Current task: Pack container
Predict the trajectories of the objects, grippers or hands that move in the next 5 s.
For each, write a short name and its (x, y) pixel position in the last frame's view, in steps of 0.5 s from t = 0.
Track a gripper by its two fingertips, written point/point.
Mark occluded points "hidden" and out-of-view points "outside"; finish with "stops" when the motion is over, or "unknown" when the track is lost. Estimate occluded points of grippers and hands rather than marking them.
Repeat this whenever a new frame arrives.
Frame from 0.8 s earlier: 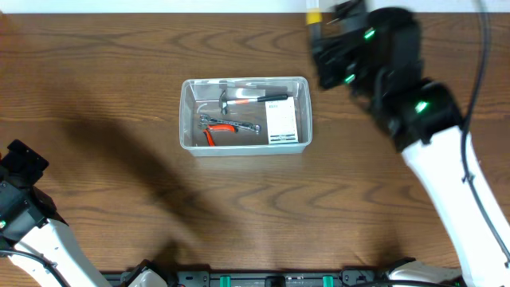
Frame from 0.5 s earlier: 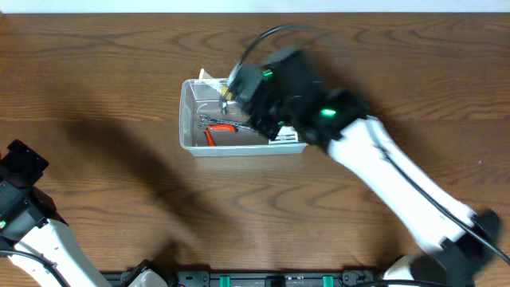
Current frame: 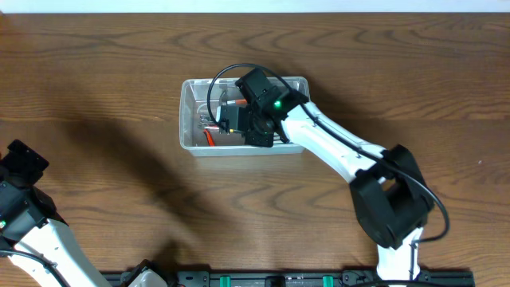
black and yellow screwdriver: (231, 129) (233, 140) stops
right gripper: (241, 135)/(243, 126) (241, 147)/(245, 135) (290, 82)/(332, 43) (320, 101)/(374, 54) (362, 145)/(425, 108) (405, 188)/(477, 163) (364, 198)/(413, 179) (348, 204)/(391, 187) stops

